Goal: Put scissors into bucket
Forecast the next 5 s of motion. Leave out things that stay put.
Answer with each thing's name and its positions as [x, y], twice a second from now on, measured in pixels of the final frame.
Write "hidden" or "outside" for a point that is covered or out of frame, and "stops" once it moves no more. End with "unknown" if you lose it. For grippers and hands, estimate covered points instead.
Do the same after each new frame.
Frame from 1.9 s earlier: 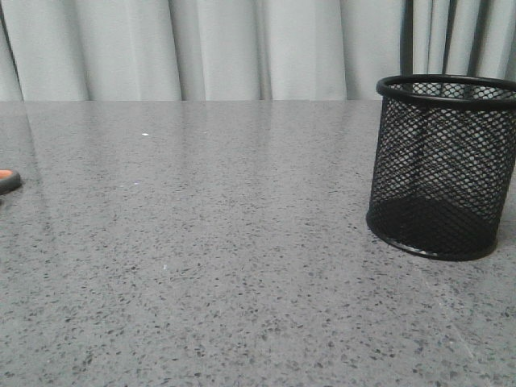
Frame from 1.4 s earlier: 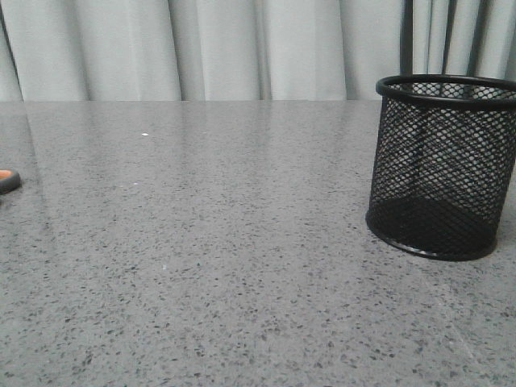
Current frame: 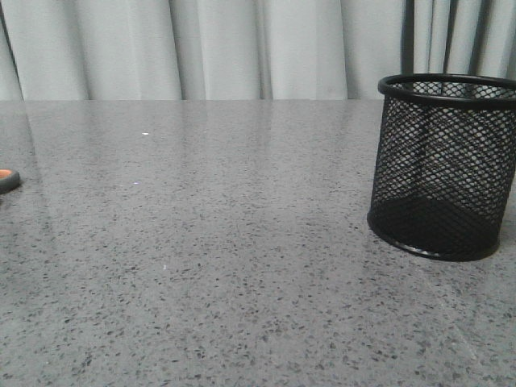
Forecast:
gray and orange scissors: [8, 181] [8, 181] [8, 181] [8, 181] [8, 181] [8, 181] [20, 144] [34, 92] [53, 3] hidden hidden

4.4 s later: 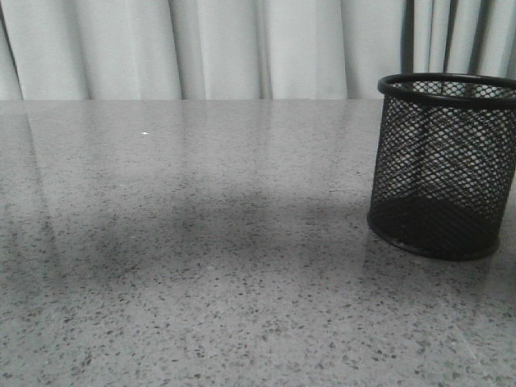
gray and orange scissors: hidden hidden hidden hidden hidden hidden hidden [491, 63] [487, 97] [473, 84] [470, 102]

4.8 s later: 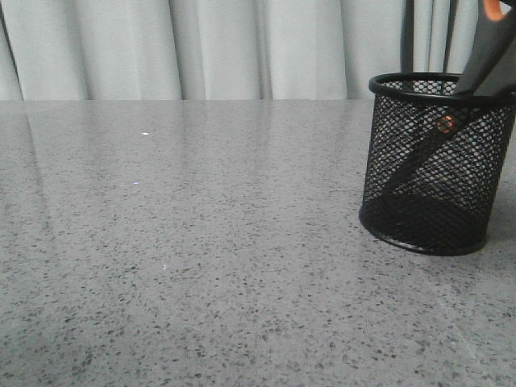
gray and orange scissors: [468, 93] [472, 115] stops

